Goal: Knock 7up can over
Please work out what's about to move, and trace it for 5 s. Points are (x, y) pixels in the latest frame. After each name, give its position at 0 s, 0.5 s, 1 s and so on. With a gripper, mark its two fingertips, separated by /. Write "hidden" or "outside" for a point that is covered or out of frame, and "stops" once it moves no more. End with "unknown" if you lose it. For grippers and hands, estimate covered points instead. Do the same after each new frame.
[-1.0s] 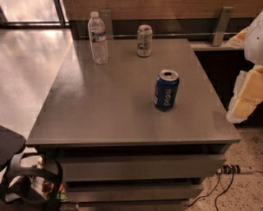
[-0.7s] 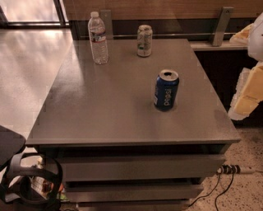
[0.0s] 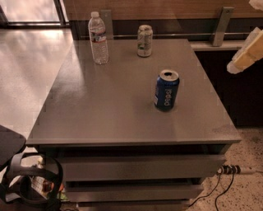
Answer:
robot gripper with yellow fingers: (231, 70)/(252, 3) (211, 58)/(226, 13) (191, 46)/(200, 22) (176, 37)/(182, 29) (173, 37)/(178, 28) (164, 39)/(169, 31) (154, 42)/(160, 34) (146, 43)/(152, 35) (142, 44)/(148, 35) (138, 45)/(144, 36) (135, 45)/(141, 36)

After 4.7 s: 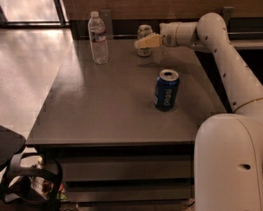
silver and green 7up can: (145, 41) (145, 41) (143, 41) (141, 42) (139, 42) (148, 39) (153, 37) (156, 38) (156, 43) (155, 49) (153, 53)
robot gripper with yellow fingers: (137, 45)/(143, 36) (134, 45)/(140, 36) (133, 44)/(138, 36) (133, 42)/(137, 35) (133, 41)/(136, 35) (141, 38)/(143, 32) (146, 36)/(147, 31) (148, 38)/(149, 32) (147, 44)/(148, 37) (145, 50)/(147, 44) (143, 57)/(146, 50)

